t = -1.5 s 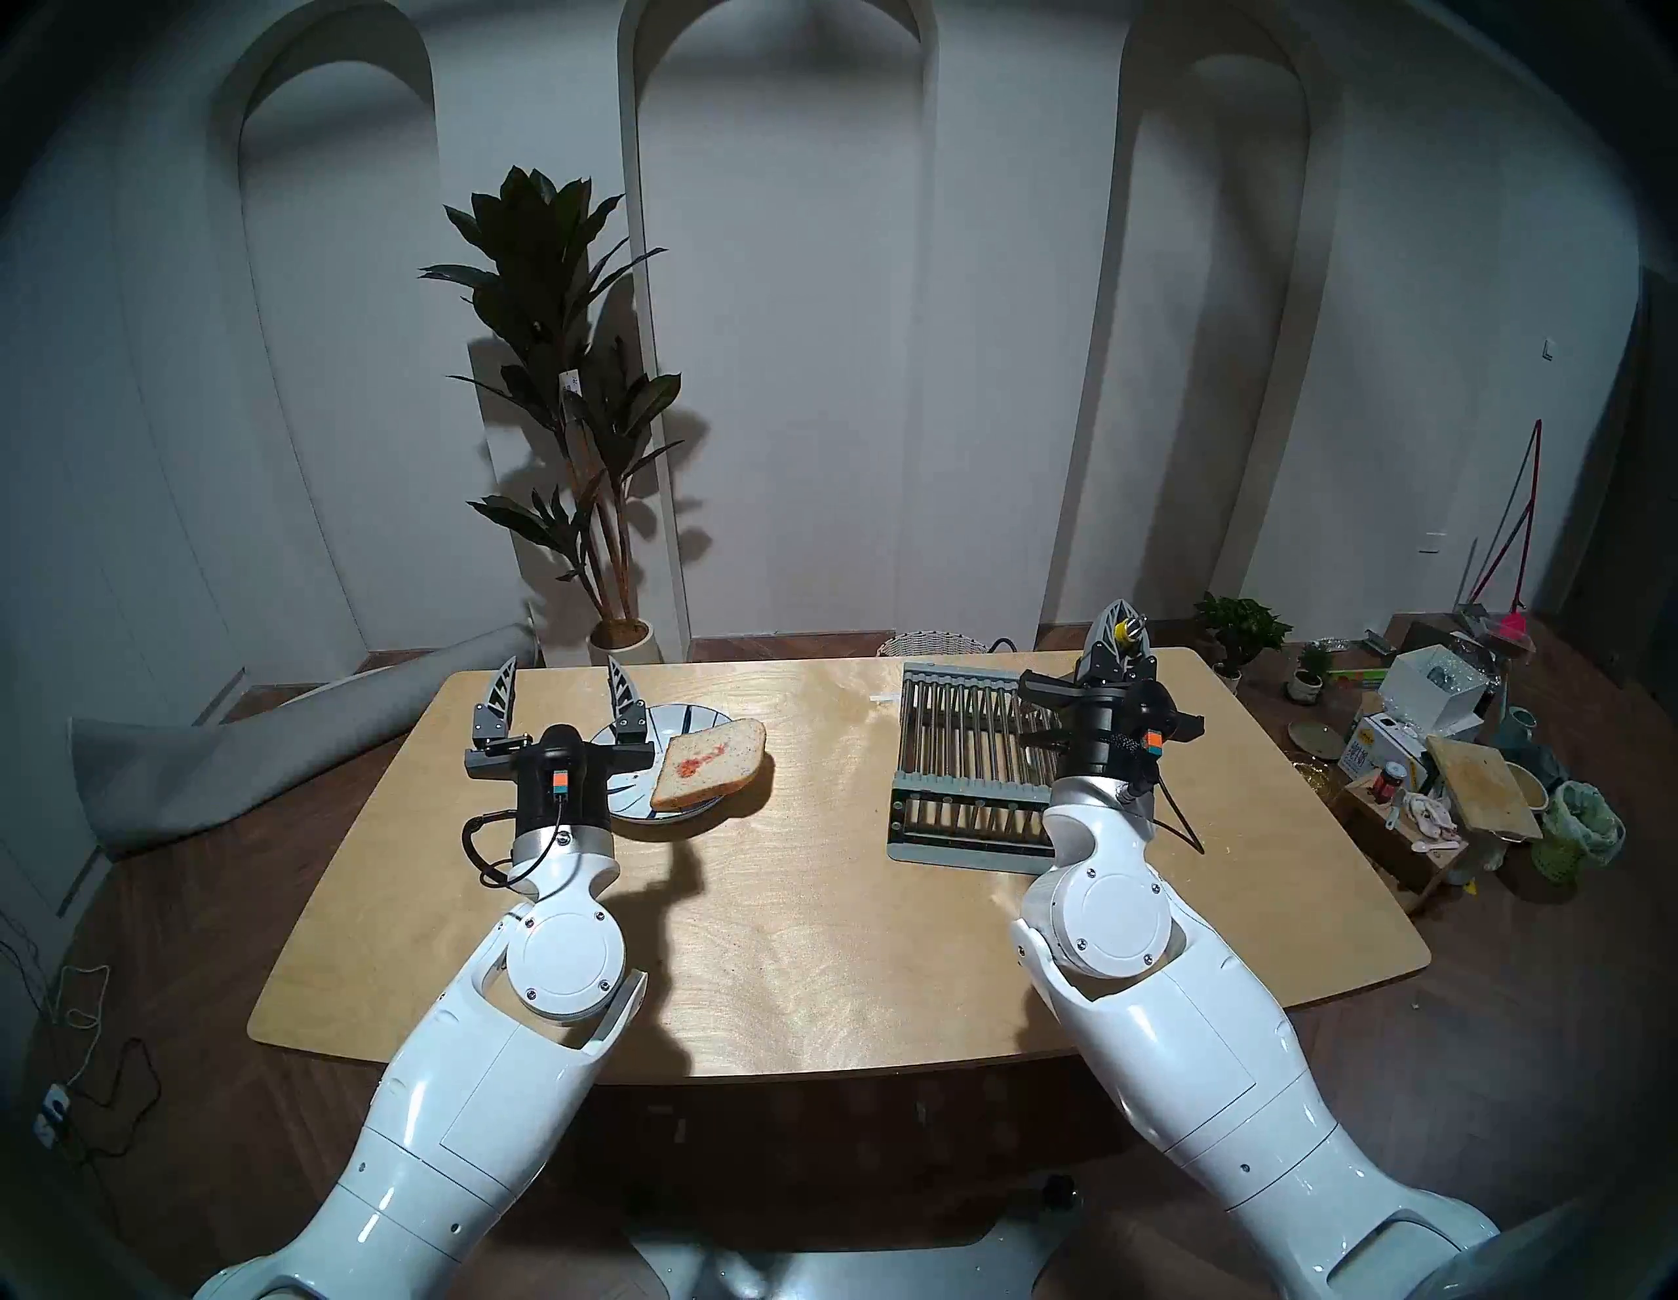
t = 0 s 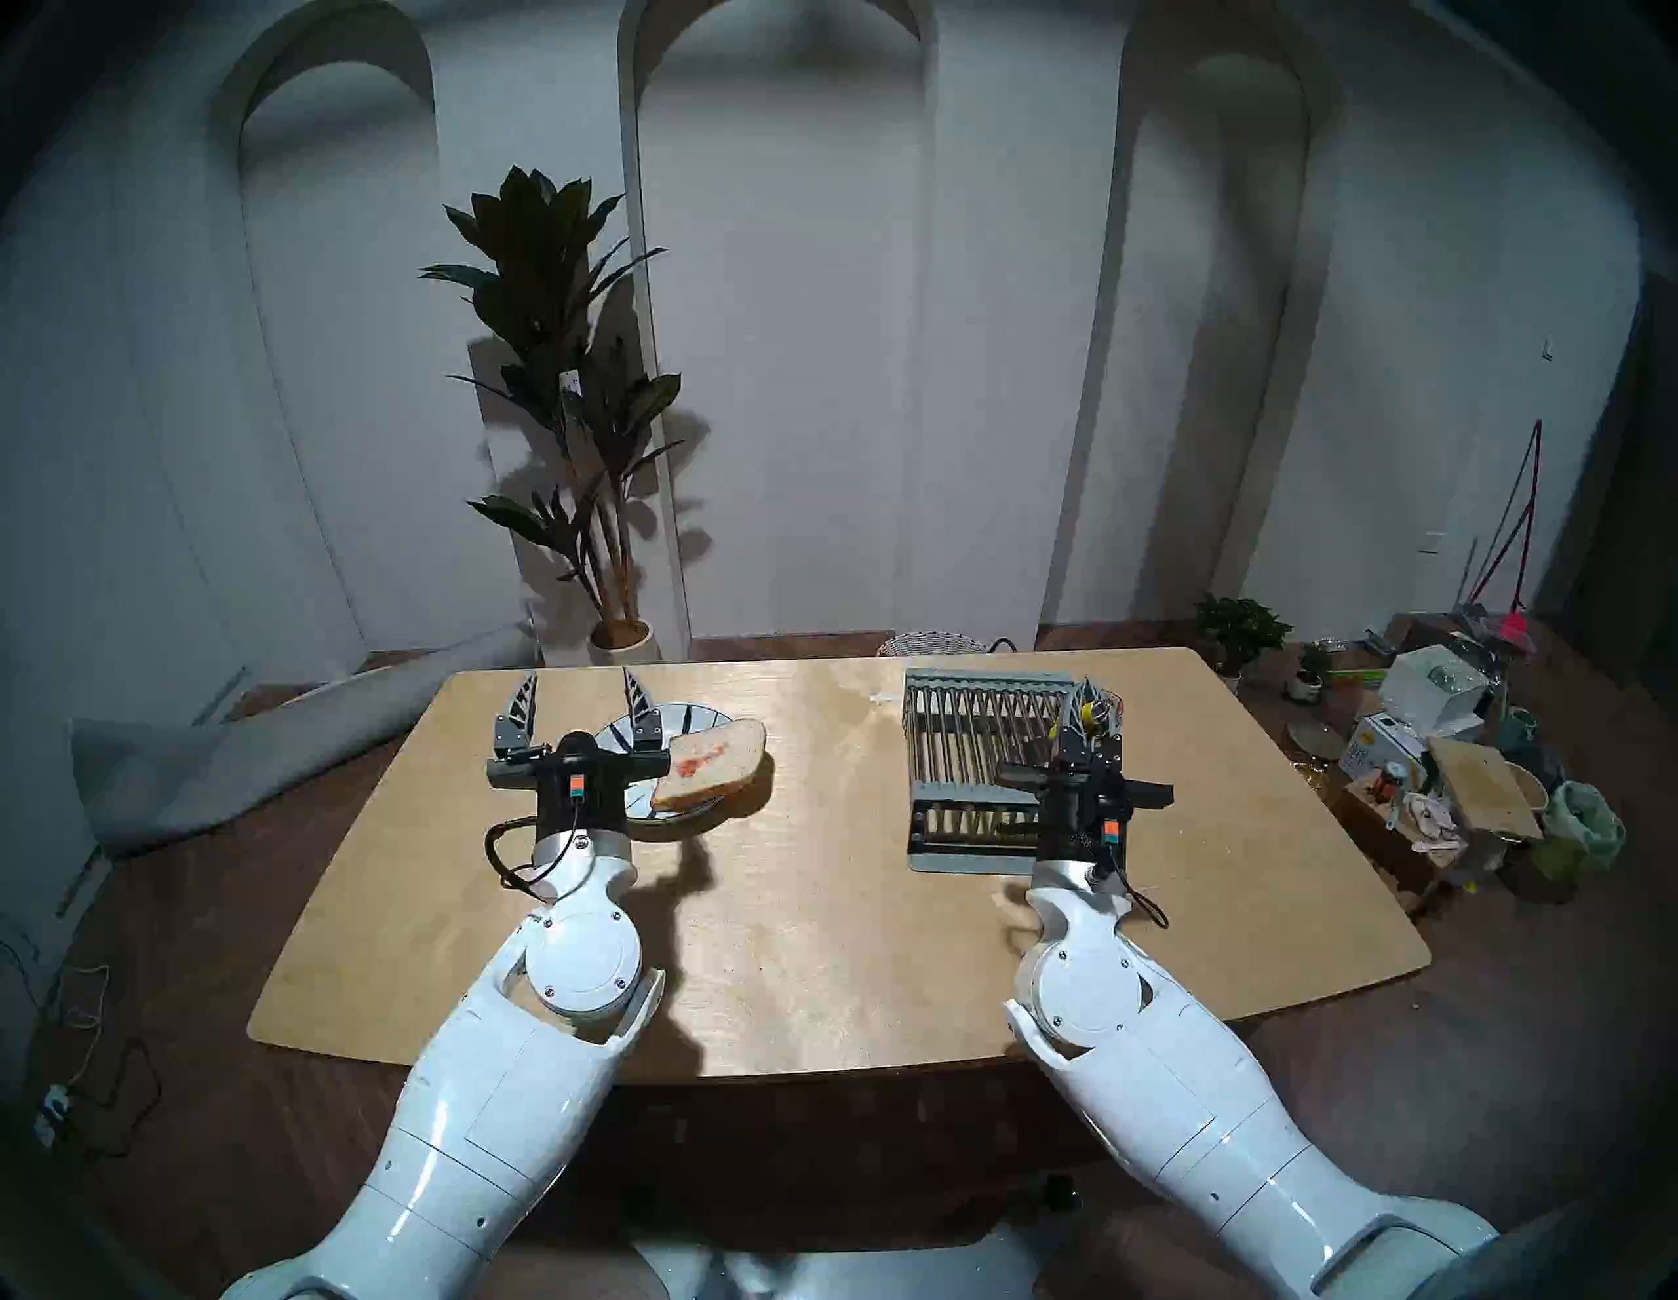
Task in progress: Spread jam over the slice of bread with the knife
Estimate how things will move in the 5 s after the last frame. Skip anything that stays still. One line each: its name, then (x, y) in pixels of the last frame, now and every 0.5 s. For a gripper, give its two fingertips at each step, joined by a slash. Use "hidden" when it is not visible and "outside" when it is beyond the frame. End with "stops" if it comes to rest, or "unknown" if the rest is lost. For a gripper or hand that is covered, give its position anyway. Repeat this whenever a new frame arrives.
yellow-handled knife: (1072, 718) (1059, 739) (1056, 746) (1052, 753) (1049, 760) stops
robot's left gripper: (531, 676)/(616, 673) (530, 679)/(616, 675) (534, 682)/(620, 677) (539, 683)/(624, 678) (538, 684)/(623, 679) (536, 682)/(621, 677) (533, 678)/(619, 673) (557, 669)/(642, 671) (581, 674)/(660, 679) (580, 685)/(655, 688) (575, 686)/(649, 687)
robot's right gripper: (1078, 677)/(1071, 676) (1073, 694)/(1066, 693) (1072, 703)/(1065, 702) (1110, 700)/(1040, 695) (1116, 697)/(1037, 690) (1130, 676)/(1047, 672) (1121, 658)/(1038, 658) (1115, 652)/(1039, 660) stops

